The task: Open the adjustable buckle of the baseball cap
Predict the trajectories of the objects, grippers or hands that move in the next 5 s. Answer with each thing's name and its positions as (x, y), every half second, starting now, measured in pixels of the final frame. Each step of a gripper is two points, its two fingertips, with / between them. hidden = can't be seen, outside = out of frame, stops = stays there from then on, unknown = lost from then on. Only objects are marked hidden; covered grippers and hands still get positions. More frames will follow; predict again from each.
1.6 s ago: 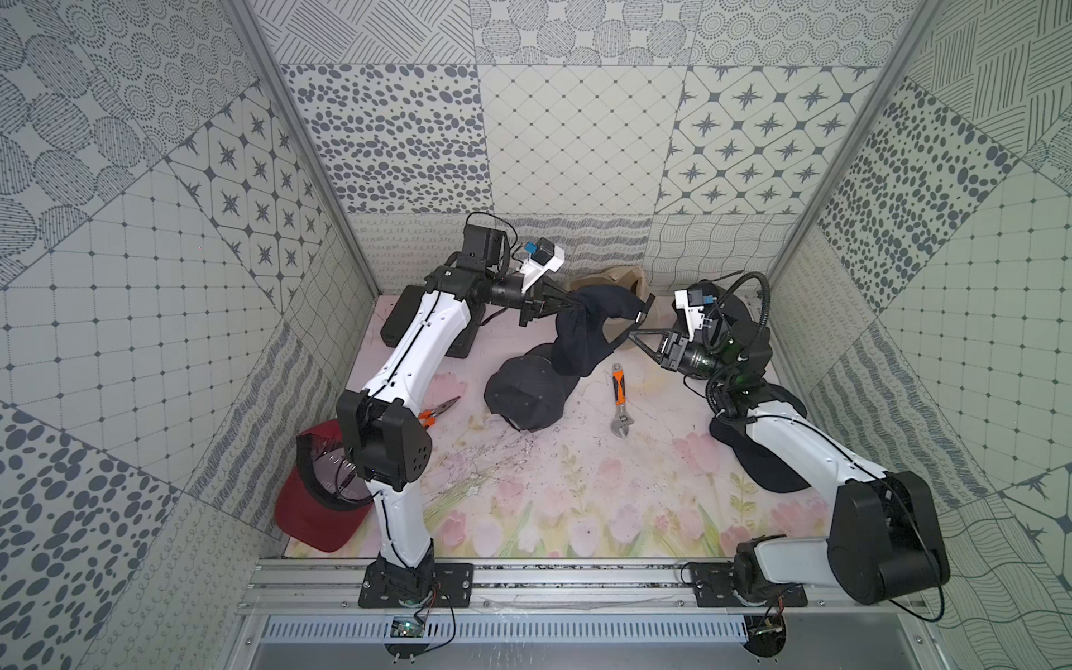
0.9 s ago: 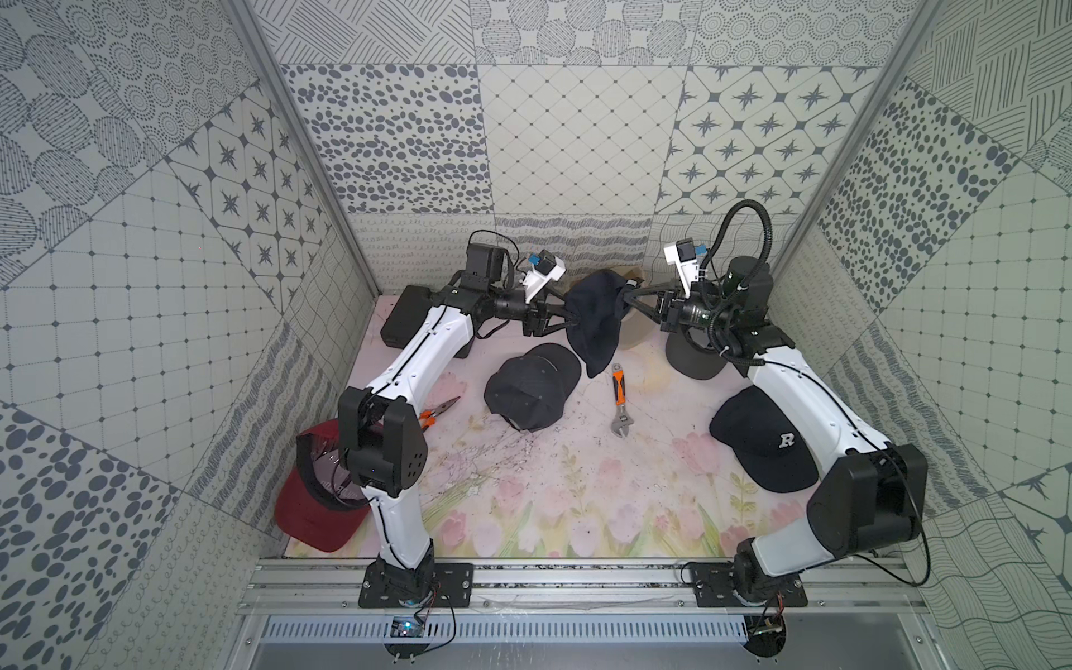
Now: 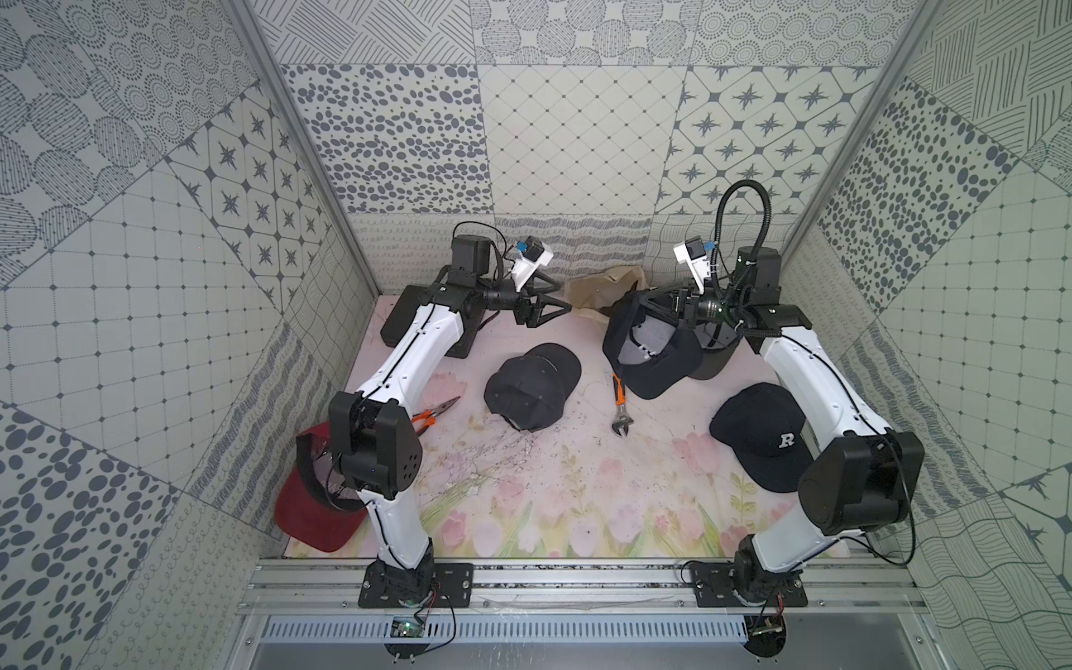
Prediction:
navy baseball cap: (647, 343) (631, 350) (616, 349) (605, 340) stops
robot's left gripper: (561, 287)/(570, 307) (587, 284)/(594, 305) (618, 301)/(621, 319) (616, 313)/(616, 314) (611, 315)/(611, 315) (615, 317)/(615, 317) (618, 317)/(618, 318) (620, 311)/(620, 312) stops
robot's right gripper: (639, 300)/(639, 299) (627, 304)/(627, 304) (622, 308)/(622, 307) (623, 326)/(625, 325) (637, 316)/(646, 310) (642, 279)/(648, 283) (630, 283)/(632, 287) (625, 288)/(626, 288) (618, 306)/(618, 305) (620, 310)/(620, 310) (645, 303)/(659, 300)

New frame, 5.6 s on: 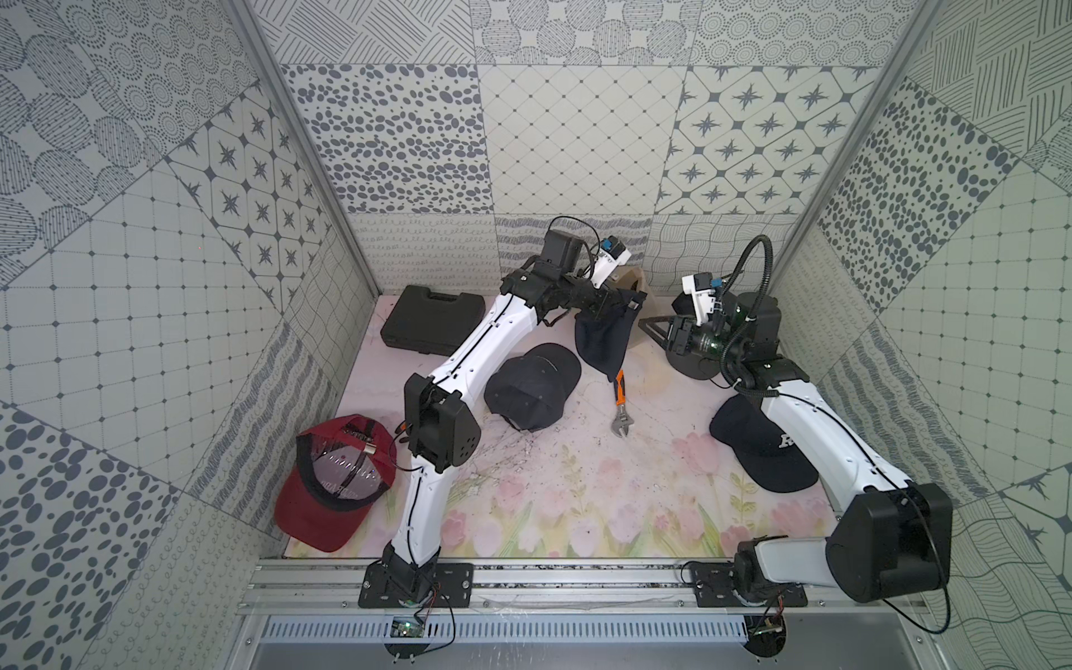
robot's left gripper: (626, 300)/(627, 300) (627, 303)/(627, 303) (623, 301)/(630, 307) (597, 296)/(611, 311) (600, 298)/(610, 319) (607, 299)/(616, 325) (612, 292)/(619, 316) (615, 291)/(620, 308) (622, 303)/(623, 307) (621, 297)/(621, 298) (622, 280)/(623, 280)
robot's right gripper: (639, 323)/(648, 322) (631, 317)/(636, 316) (628, 310)/(629, 310) (632, 301)/(633, 300) (627, 311)/(627, 310) (626, 313)/(626, 313) (624, 315)/(624, 315) (621, 316)/(621, 316) (620, 315)/(619, 315) (620, 314)/(620, 314) (625, 326)/(626, 326)

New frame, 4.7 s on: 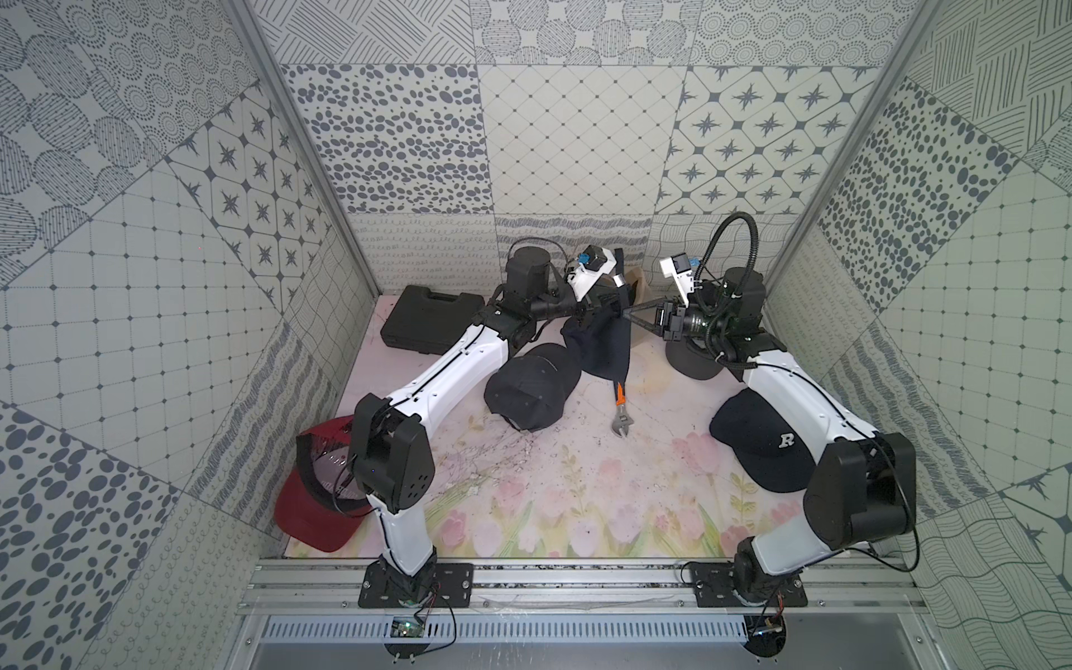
navy baseball cap: (598, 337) (593, 321) (581, 303) (548, 296) (513, 308) (499, 318) (499, 318) (499, 315) (501, 315) stops
robot's left gripper: (622, 290)/(622, 291) (620, 274)/(620, 275) (600, 254)/(600, 254) (560, 250)/(560, 250) (514, 270)/(515, 271) (490, 269)/(509, 275) (501, 294)/(521, 297) (509, 356)/(537, 360) (500, 383)/(531, 387) (522, 382)/(525, 382) (510, 382)/(534, 386)
robot's right gripper: (623, 314)/(623, 313) (629, 335)/(629, 335) (652, 331)/(665, 332) (657, 332)/(672, 333) (654, 330)/(668, 333) (640, 341)/(659, 343) (631, 347)/(655, 347) (630, 351)/(655, 352) (630, 352)/(654, 353) (630, 353)/(653, 354) (625, 364)/(647, 363)

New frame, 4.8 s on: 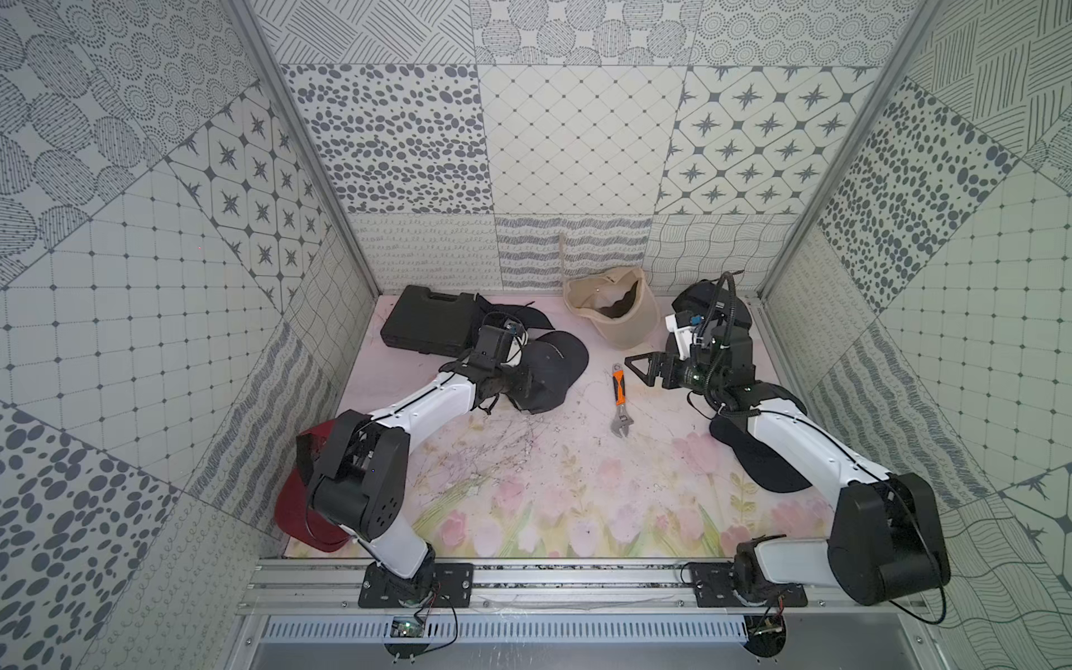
dark gray baseball cap: (546, 370) (546, 370) (547, 370) (550, 371) (547, 362) (538, 345) (550, 357) (560, 364) (583, 362) (589, 368) (586, 379)
robot's left gripper: (520, 377)/(531, 379) (508, 395)/(532, 396) (514, 404)/(536, 405) (532, 400)/(533, 400) (540, 378)/(541, 378) (546, 348)/(547, 348) (551, 342)/(551, 342) (561, 348)/(562, 347) (545, 342)/(566, 340) (543, 322)/(567, 334) (563, 326)/(581, 340)
robot's right gripper: (626, 361)/(648, 360) (625, 364)/(648, 363) (627, 366)/(650, 363) (627, 368)/(649, 366) (614, 387)/(634, 385) (589, 374)/(600, 382) (581, 351)/(585, 364) (578, 346)/(578, 349) (585, 333)/(586, 334) (591, 339)/(591, 339) (588, 346)/(588, 346)

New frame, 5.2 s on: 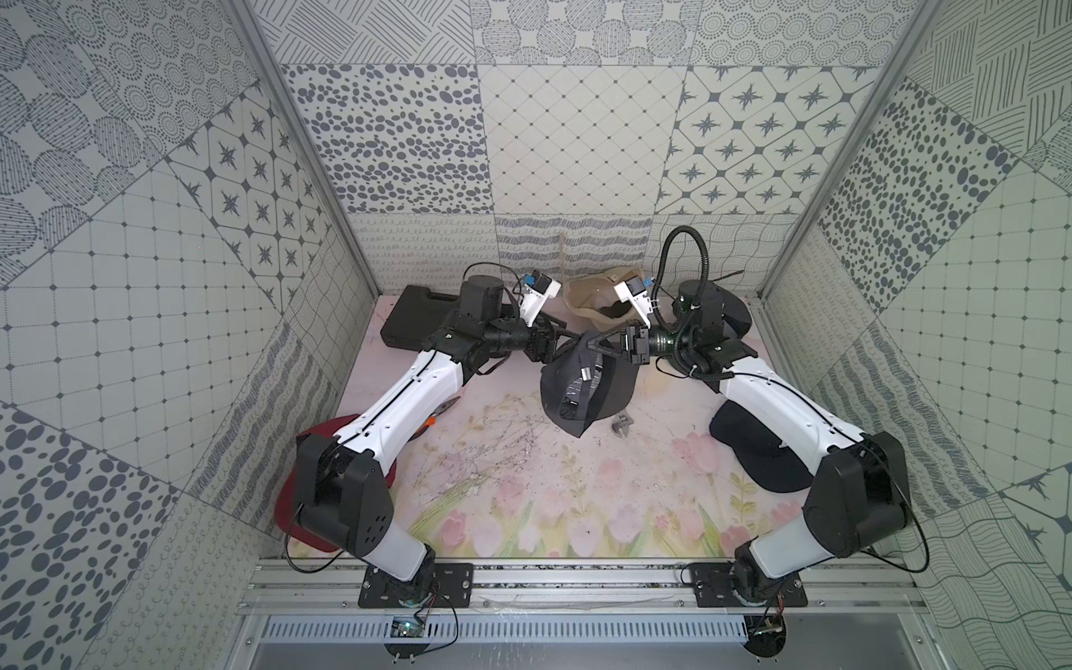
robot's left gripper: (567, 326)/(583, 340) (570, 322)/(582, 336) (584, 330)/(592, 341) (591, 339)/(591, 339) (591, 336)/(591, 336) (589, 333)/(589, 333) (586, 331)/(586, 331) (585, 330)/(586, 330) (585, 329)/(585, 330) (580, 329)/(580, 329) (575, 329)/(576, 329)
robot's right gripper: (587, 345)/(587, 345) (589, 344)/(589, 343) (590, 342)/(590, 341) (593, 337)/(593, 337) (599, 339)/(604, 333) (606, 337)/(621, 331) (588, 348)/(599, 342) (579, 344)/(590, 338) (583, 340)/(585, 339) (610, 339)/(611, 338) (623, 342)/(637, 341)

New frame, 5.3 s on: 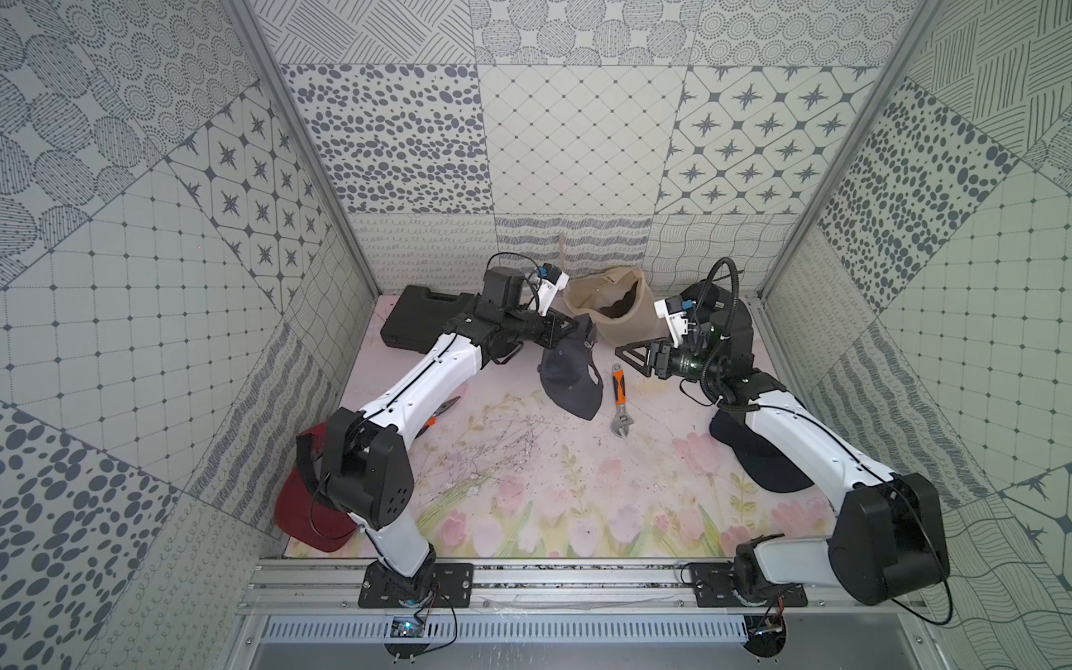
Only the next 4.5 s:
robot's left gripper: (576, 325)/(577, 325) (585, 319)/(585, 319) (590, 316)/(590, 316) (586, 318)/(589, 319) (572, 322)/(587, 329) (566, 330)/(580, 340) (570, 336)/(581, 349) (575, 339)/(580, 346) (584, 345)/(585, 346) (568, 332)/(584, 352)
robot's right gripper: (617, 350)/(627, 348) (602, 362)/(608, 361) (592, 359)/(594, 359) (595, 358)/(595, 357) (593, 349)/(593, 349) (590, 350)/(590, 349) (583, 349)/(583, 349) (581, 348)/(581, 347) (572, 348)/(572, 348) (582, 354)/(582, 354)

